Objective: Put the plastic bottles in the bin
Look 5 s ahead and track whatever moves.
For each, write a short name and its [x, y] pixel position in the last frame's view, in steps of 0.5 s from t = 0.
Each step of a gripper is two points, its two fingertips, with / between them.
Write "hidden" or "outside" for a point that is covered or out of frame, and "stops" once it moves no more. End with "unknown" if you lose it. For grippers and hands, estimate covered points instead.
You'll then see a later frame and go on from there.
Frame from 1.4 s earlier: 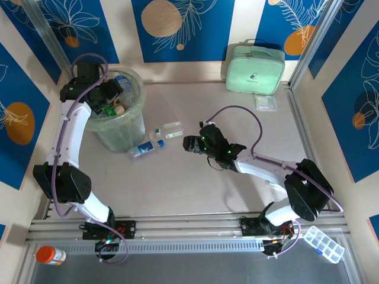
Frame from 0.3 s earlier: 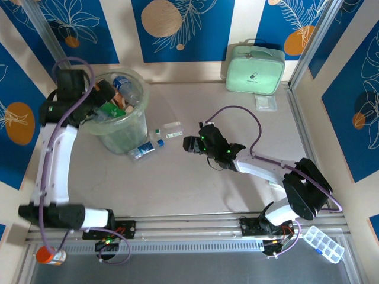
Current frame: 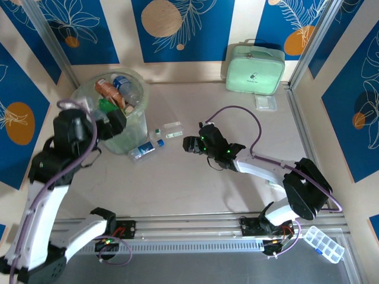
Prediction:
clear bottle with white cap and green neck: [166, 131] [166, 131] [166, 131] [167, 131] [170, 129] [173, 128] [184, 120] [193, 151] [181, 160] [177, 160] [173, 159]
robot's left gripper: [96, 121]/[120, 112] [126, 154]/[143, 150] [124, 153]/[140, 148] [118, 153]/[135, 147] [117, 153]/[134, 147] [117, 153]/[133, 147] [120, 153]/[138, 148] [152, 154]/[170, 156] [168, 156]/[183, 162] [174, 154]/[185, 160] [177, 156]/[184, 161]
robot's right gripper: [188, 141]/[203, 141] [182, 131]/[196, 135] [177, 120]/[190, 135] [175, 124]/[184, 140] [177, 126]/[182, 139] [179, 124]/[184, 137] [193, 110]/[202, 121] [196, 136]/[209, 140] [180, 146]/[191, 144] [176, 146]/[186, 142] [174, 147]/[185, 143]

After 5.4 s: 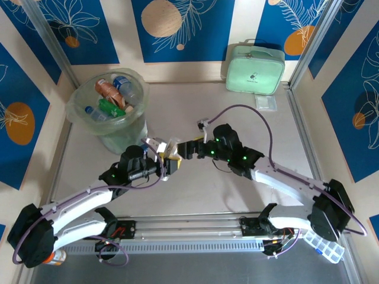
clear bottle with white cap and green neck: [169, 159] [164, 156] [113, 123] [93, 105] [92, 103] [96, 104] [99, 106] stops
robot's left gripper: [171, 154]/[179, 159] [161, 150]/[170, 154] [111, 121]/[122, 115] [80, 100]/[88, 88] [86, 101]/[91, 88] [93, 108]/[99, 96] [83, 107]/[91, 86] [96, 93]/[105, 81] [100, 93]/[109, 82] [115, 107]/[128, 101] [147, 148]/[167, 156]
robot's right gripper: [179, 145]/[196, 139] [202, 135]/[219, 135] [196, 139]/[215, 140] [190, 142]/[209, 141] [189, 142]/[208, 140] [188, 143]/[207, 141] [188, 143]/[207, 141] [187, 142]/[206, 140] [186, 142]/[206, 140] [184, 144]/[203, 141] [208, 132]/[228, 135]

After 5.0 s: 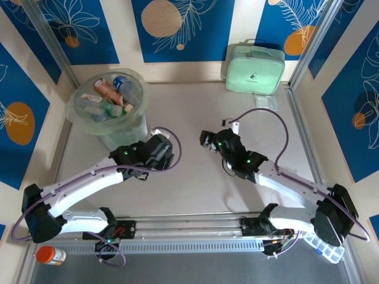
robot's left gripper: [148, 147]/[167, 155] [138, 146]/[158, 152] [140, 148]/[160, 153] [142, 148]/[158, 153] [151, 153]/[168, 158] [141, 150]/[162, 154] [149, 147]/[169, 151] [151, 142]/[171, 147] [147, 134]/[167, 139] [148, 136]/[167, 141] [151, 137]/[170, 140]
robot's right gripper: [207, 132]/[227, 135] [214, 132]/[233, 137] [207, 136]/[226, 139] [205, 136]/[223, 139] [205, 136]/[223, 139] [203, 136]/[221, 139] [200, 136]/[218, 139] stops

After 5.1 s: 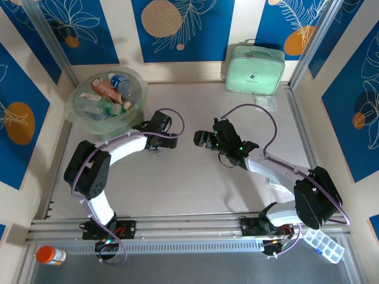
small water bottle with blue cap and label: [155, 142] [169, 146] [171, 147] [170, 147] [170, 148] [169, 147] [162, 138] [136, 120] [86, 112] [95, 109] [97, 107]
robot's left gripper: [154, 138]/[173, 141] [164, 142]/[184, 146] [154, 145]/[173, 136] [157, 147]/[173, 134] [159, 149]/[170, 139] [162, 149]/[169, 143] [163, 135]/[173, 131] [123, 112]/[136, 105] [79, 113]/[87, 102] [92, 109]/[97, 99] [95, 116]/[102, 97]
robot's right gripper: [199, 136]/[217, 139] [199, 136]/[217, 139] [211, 131]/[230, 137] [217, 131]/[235, 139] [217, 131]/[235, 139] [216, 132]/[234, 139] [226, 133]/[244, 143] [227, 133]/[245, 143] [221, 133]/[239, 142] [217, 134]/[235, 141] [215, 134]/[234, 141]

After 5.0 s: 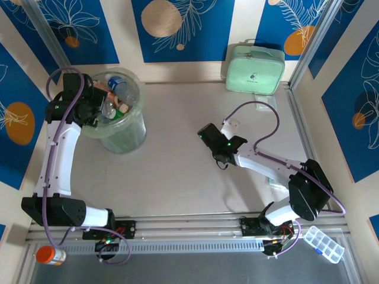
clear bottle with white cap and green neck: [96, 105] [95, 104] [95, 104] [95, 104] [95, 100] [95, 96] stops
orange-brown bottle: [108, 95] [109, 93] [109, 93] [109, 93] [107, 89] [105, 85] stops
robot's left gripper: [96, 116]/[102, 97] [89, 114]/[99, 93] [92, 111]/[103, 94] [78, 107]/[93, 88] [84, 104]/[100, 90] [87, 110]/[103, 98] [88, 108]/[111, 97] [122, 131]/[144, 134] [122, 148]/[143, 154] [105, 150]/[129, 150] [103, 150]/[125, 149]
robot's right gripper: [215, 134]/[234, 141] [215, 134]/[234, 141] [214, 133]/[233, 140] [214, 134]/[232, 140] [212, 134]/[231, 140] [212, 134]/[231, 140] [209, 134]/[228, 139] [187, 144]/[207, 136] [202, 132]/[222, 123] [216, 133]/[237, 124] [241, 141]/[262, 140]

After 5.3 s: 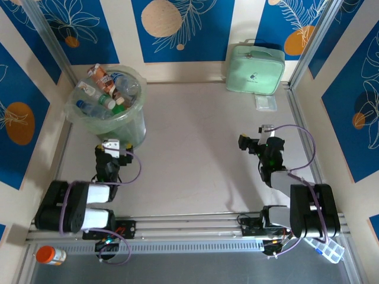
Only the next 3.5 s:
clear bottle with white cap and green neck: [95, 94] [100, 86] [102, 81] stops
small water bottle with blue cap and label: [93, 110] [98, 102] [101, 96] stops
bin with translucent green liner: [107, 108] [110, 101] [113, 96] stops
orange-brown bottle: [105, 83] [109, 75] [112, 70] stops
robot's left gripper: [105, 145]/[126, 145] [110, 137]/[130, 137] [116, 133]/[136, 136] stops
robot's right gripper: [244, 135]/[264, 136] [240, 135]/[259, 135] [239, 132]/[258, 131] stops

